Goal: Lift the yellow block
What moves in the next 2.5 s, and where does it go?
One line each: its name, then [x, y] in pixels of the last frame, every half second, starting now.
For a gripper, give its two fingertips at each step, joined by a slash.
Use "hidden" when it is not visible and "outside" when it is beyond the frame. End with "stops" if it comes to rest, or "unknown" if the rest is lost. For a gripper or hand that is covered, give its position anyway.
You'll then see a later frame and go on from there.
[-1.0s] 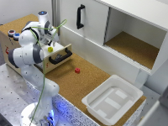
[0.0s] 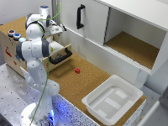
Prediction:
gripper: [52, 38]/[44, 41] [54, 41]/[47, 44] [55, 43]/[48, 46] [55, 44]/[48, 48] [55, 46]/[48, 49] [54, 46]/[50, 48]

